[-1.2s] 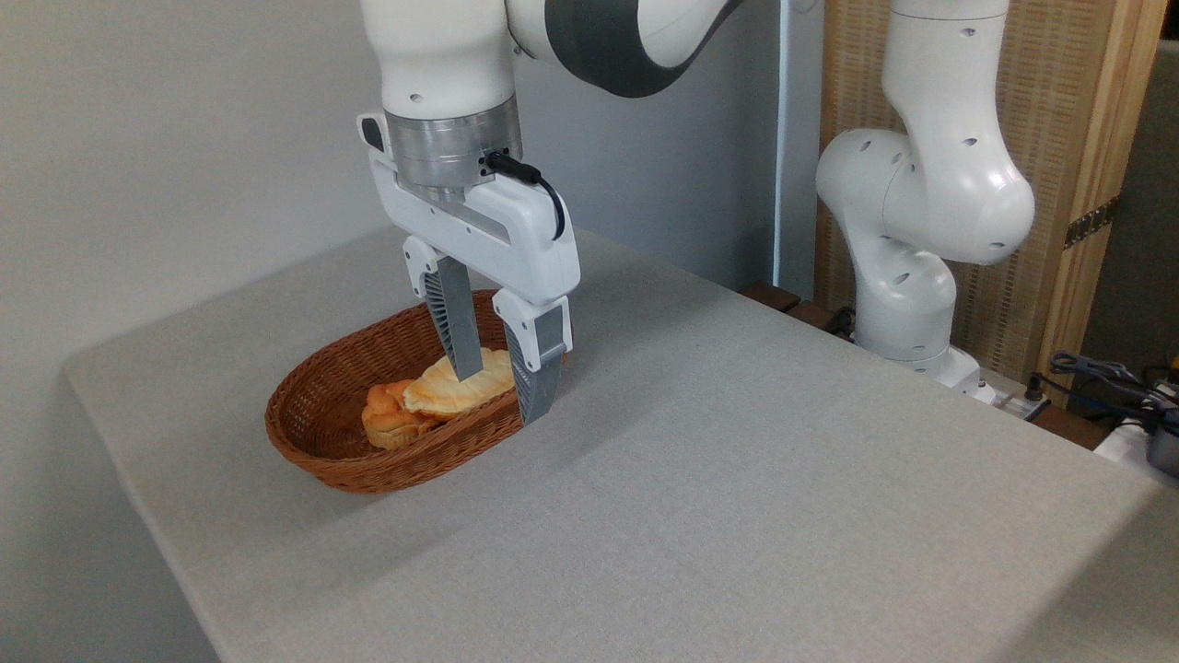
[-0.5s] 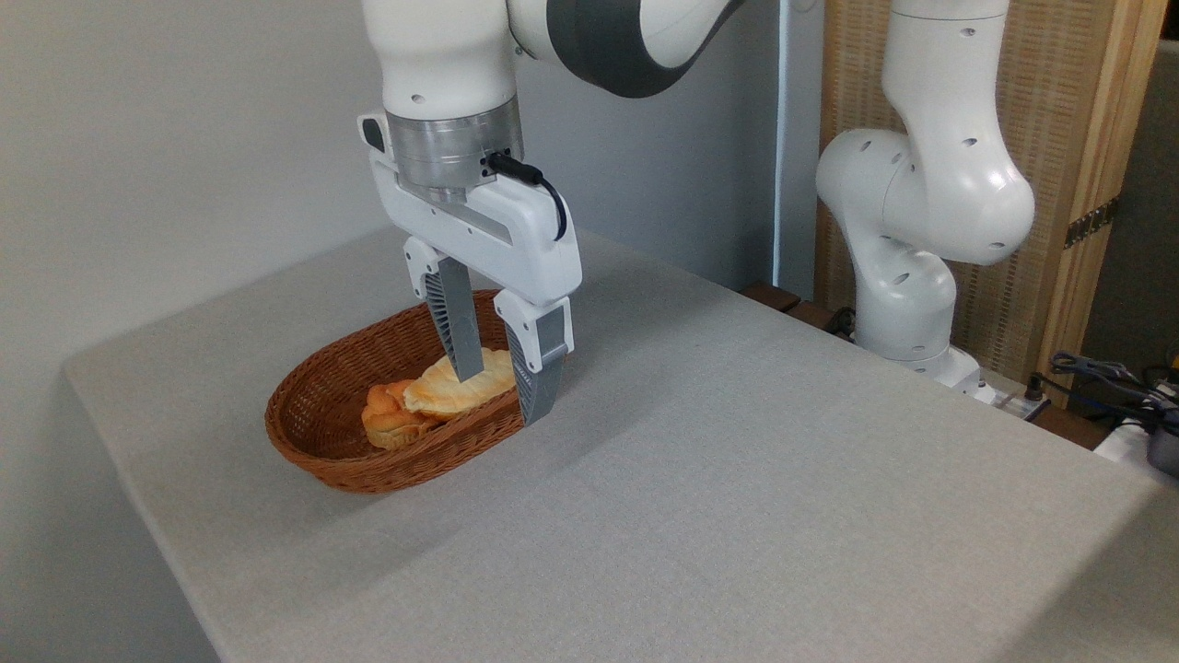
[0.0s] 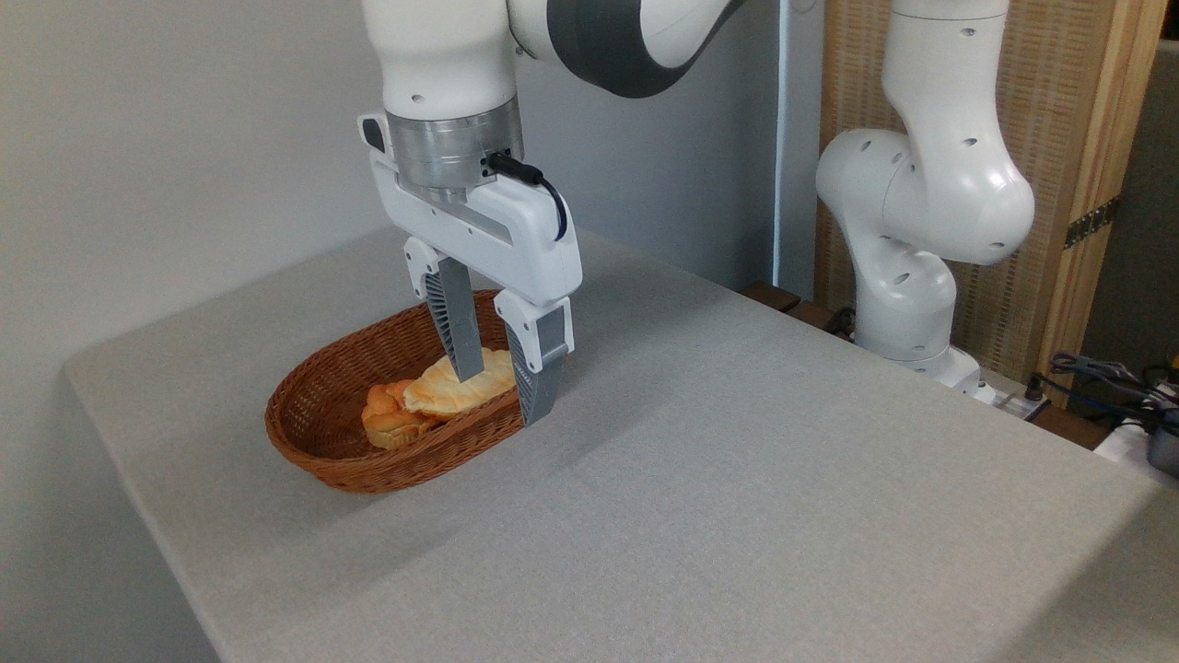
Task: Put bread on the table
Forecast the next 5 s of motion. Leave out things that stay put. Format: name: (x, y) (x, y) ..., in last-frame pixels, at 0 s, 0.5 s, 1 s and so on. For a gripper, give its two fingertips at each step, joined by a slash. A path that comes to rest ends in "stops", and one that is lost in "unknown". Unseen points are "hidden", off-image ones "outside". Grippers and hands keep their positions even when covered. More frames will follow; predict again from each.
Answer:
long pale bread: (472, 383) (472, 383) (472, 383) (472, 382) (472, 382) (472, 381) (466, 376) (461, 370) (455, 365) (454, 349) (480, 346)
robot gripper: (470, 376)/(531, 422) (472, 372)/(529, 418) (422, 346)/(466, 392) (418, 360)/(457, 404) (413, 373)/(448, 416) (409, 387)/(438, 427) (409, 378)/(433, 411) (409, 370)/(427, 394) (409, 361)/(422, 378) (409, 341)/(422, 356) (436, 338)/(450, 351)

